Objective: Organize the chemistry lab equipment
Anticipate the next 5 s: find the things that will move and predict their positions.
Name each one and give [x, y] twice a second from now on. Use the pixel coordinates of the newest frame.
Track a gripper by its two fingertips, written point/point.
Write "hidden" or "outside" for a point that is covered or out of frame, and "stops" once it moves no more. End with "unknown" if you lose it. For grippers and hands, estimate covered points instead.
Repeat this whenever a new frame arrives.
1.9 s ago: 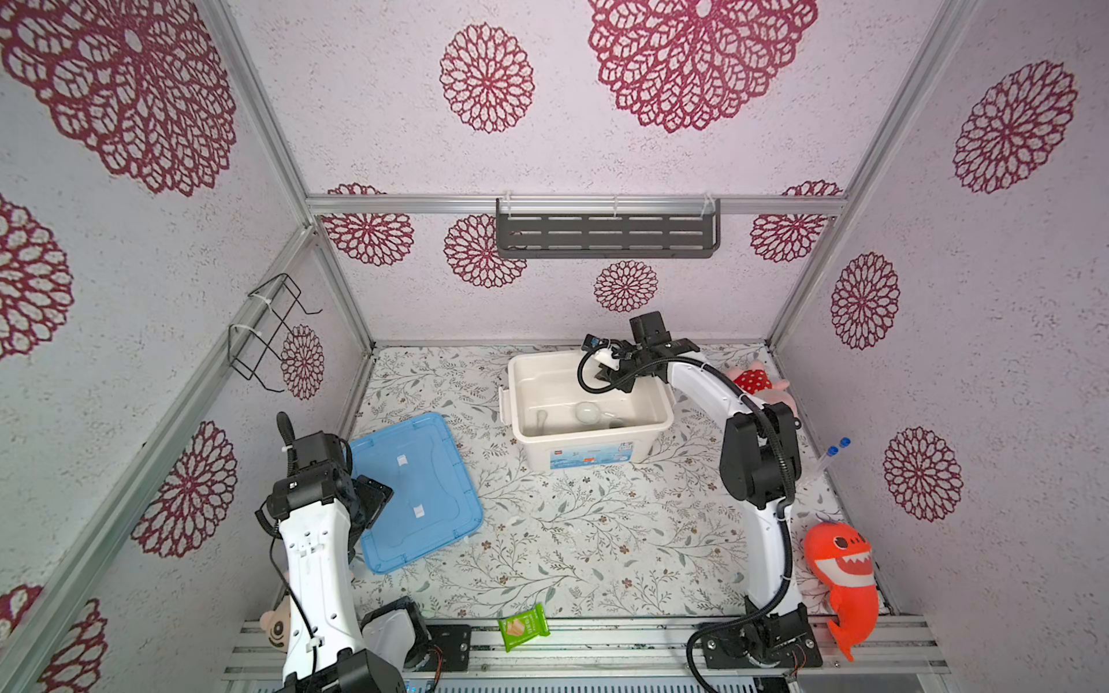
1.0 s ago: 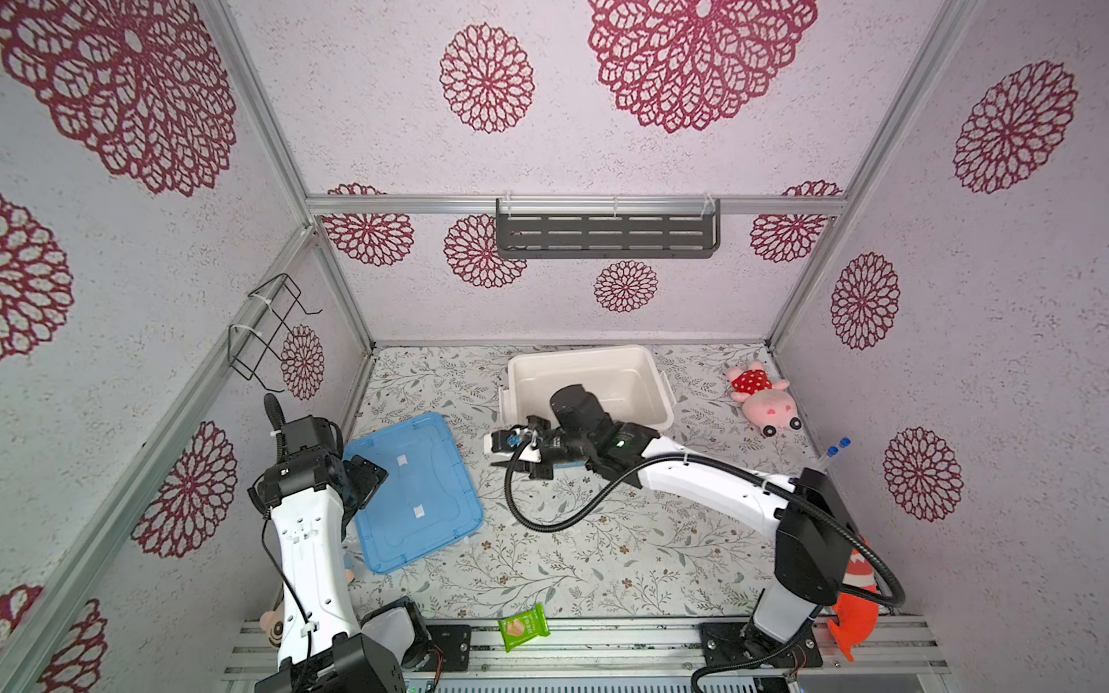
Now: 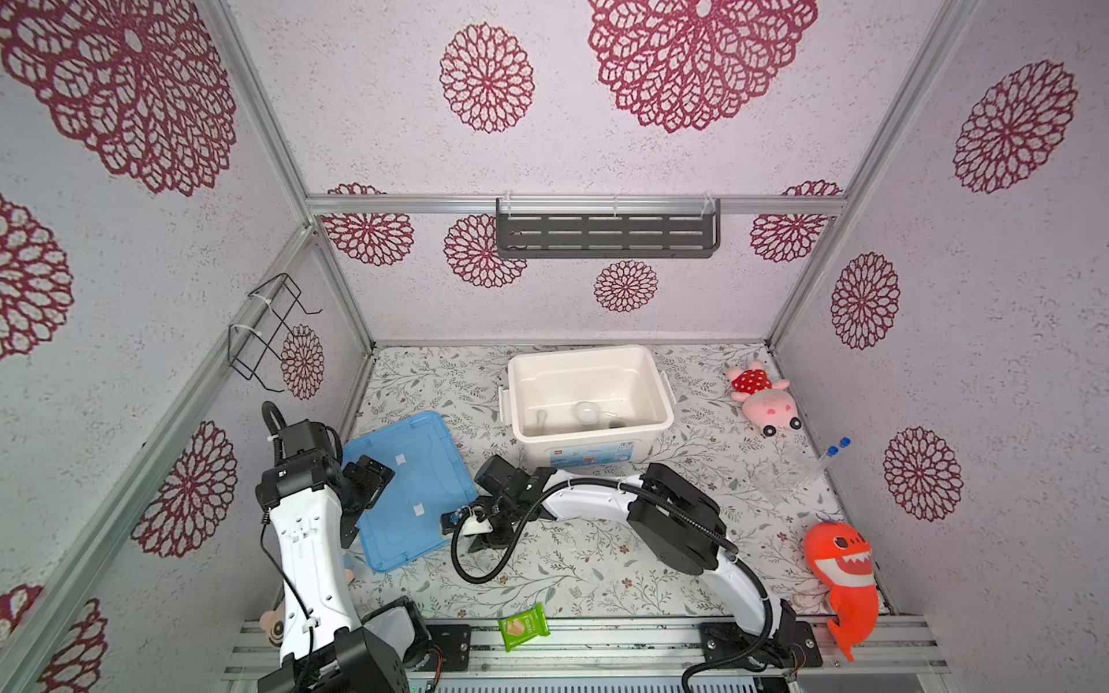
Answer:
blue plastic lid: [411, 489] [409, 487] [409, 486] [418, 478] [428, 476] [430, 462] [431, 446] [430, 444] [416, 438] [413, 431] [414, 424]
robot's left gripper: [357, 528]/[386, 481] [360, 527]/[388, 480] [357, 528]/[386, 481] [357, 529]/[386, 481] [368, 515]/[395, 468] [366, 493]/[390, 446] [346, 500]/[375, 454] [403, 489]/[409, 460] [396, 477]/[399, 470] [381, 453]/[384, 445] [391, 452]/[393, 444]
robot's right gripper: [472, 549]/[468, 535] [467, 541]/[465, 526] [467, 526]/[465, 512] [472, 522]/[471, 516] [476, 531]/[476, 530] [464, 521]/[464, 520] [461, 513]/[461, 512] [458, 511]/[458, 510] [452, 502]/[453, 497] [449, 487]/[452, 463] [452, 476]/[460, 451]

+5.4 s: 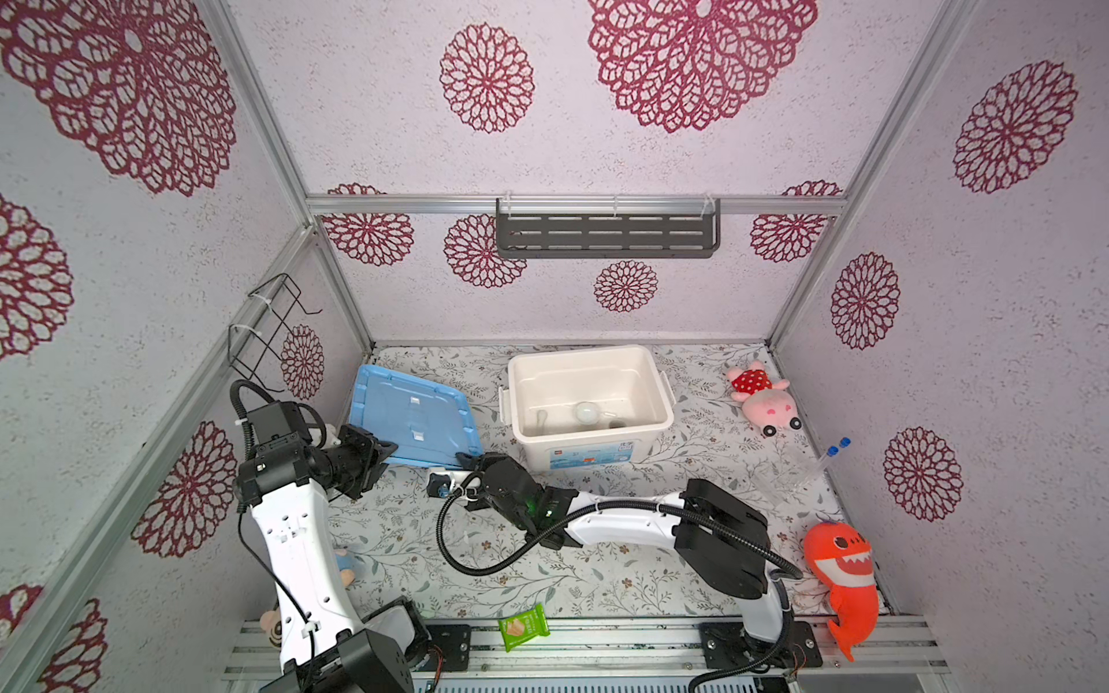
blue plastic lid: [414, 418] [418, 420] [469, 377] [544, 352] [580, 377] [593, 380] [599, 383] [600, 383] [601, 384] stops
white storage bin: [587, 407] [587, 407] [587, 407] [587, 407] [594, 407] [606, 406] stops
robot's left gripper: [395, 453]/[397, 445] [360, 429]/[381, 384] [327, 388]/[354, 346] [410, 388]/[441, 358] [461, 404]/[493, 378] [490, 413]/[520, 391] [505, 421]/[534, 403] [519, 419]/[544, 403] [526, 419]/[550, 402] [532, 420]/[552, 405] [536, 407]/[551, 396]
robot's right gripper: [456, 462]/[458, 455] [454, 468]/[458, 460] [492, 438]/[498, 431] [588, 372]/[593, 372] [626, 389]/[628, 394] [650, 379]/[651, 384] [667, 380]/[671, 389] [670, 383]/[673, 390] [670, 386]/[673, 393] [671, 389]/[675, 396] [678, 381]/[683, 389]

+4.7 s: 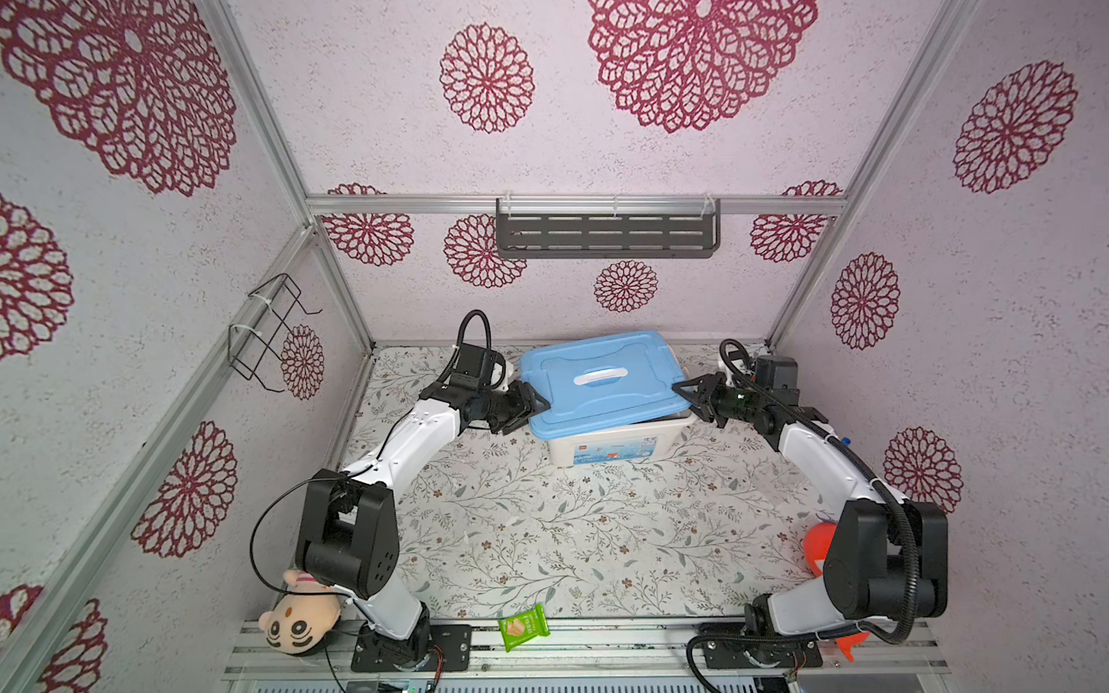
robot's left gripper: [534, 417]/[550, 405] [538, 403]/[554, 393] [540, 406]/[556, 397] [521, 421]/[543, 410] [518, 426]/[543, 414] [517, 424]/[541, 411] [518, 420]/[541, 407] [514, 421]/[537, 409] [508, 423]/[534, 408] [496, 405]/[522, 384] [508, 404]/[533, 384]
robot's right gripper: [673, 387]/[677, 395] [679, 386]/[685, 394] [686, 393]/[696, 402] [688, 404]/[703, 414] [685, 397]/[701, 404] [678, 394]/[695, 399] [673, 396]/[691, 401] [676, 404]/[694, 407] [675, 412]/[695, 415] [682, 380]/[717, 393] [673, 385]/[695, 406]

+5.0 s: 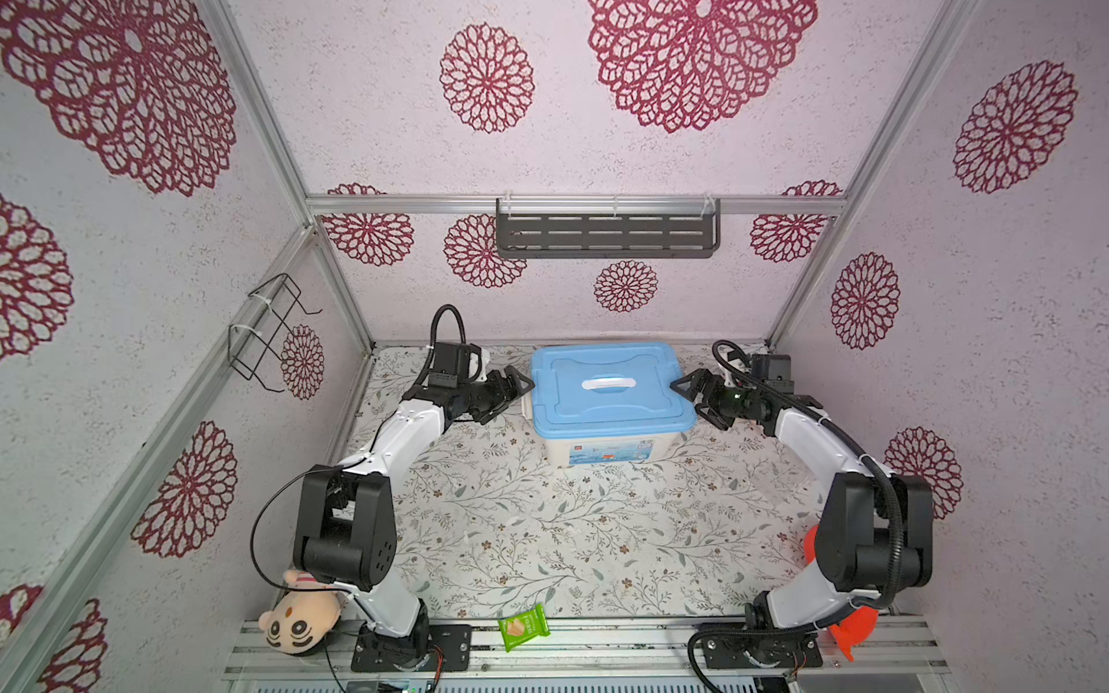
blue plastic lid: [610, 390] [610, 390] [608, 390] [598, 391] [587, 392] stops
white storage bin: [608, 405] [608, 405] [607, 405] [597, 406] [587, 407] stops
robot's left gripper: [508, 404]/[533, 384] [523, 408]/[544, 392] [518, 412]/[542, 397] [517, 416]/[540, 400] [504, 421]/[529, 403] [494, 427]/[518, 404] [508, 417]/[522, 399] [493, 409]/[510, 398] [495, 410]/[517, 394] [505, 405]/[517, 393] [505, 400]/[520, 393]
robot's right gripper: [673, 385]/[695, 406] [669, 389]/[684, 407] [673, 388]/[688, 400] [661, 390]/[680, 393] [647, 396]/[667, 393] stops

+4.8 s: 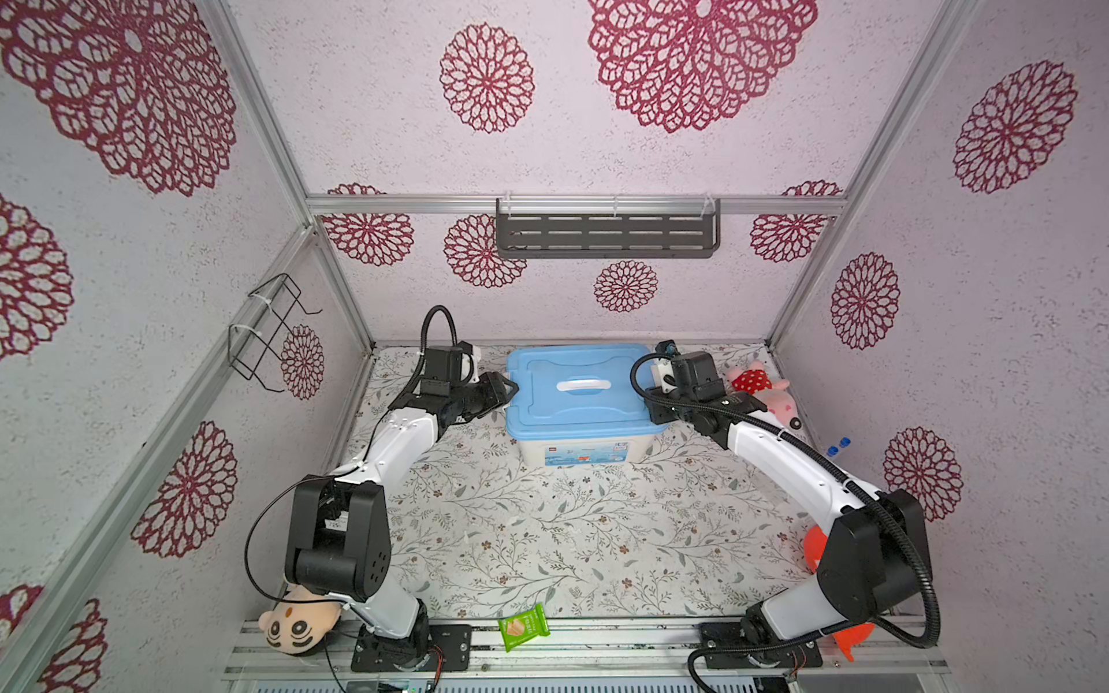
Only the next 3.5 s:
robot's left gripper: [504, 396]/[519, 387] [506, 400]/[520, 397] [503, 398]/[535, 393] [422, 363]/[473, 352] [379, 438]/[427, 429] [387, 437]/[432, 431] [382, 427]/[425, 419] [383, 428]/[425, 419]
robot's right gripper: [644, 400]/[665, 395] [643, 400]/[665, 394] [629, 401]/[657, 391] [664, 380]/[715, 370] [706, 450]/[754, 452] [712, 459]/[757, 462] [718, 433]/[763, 440] [719, 436]/[764, 443]

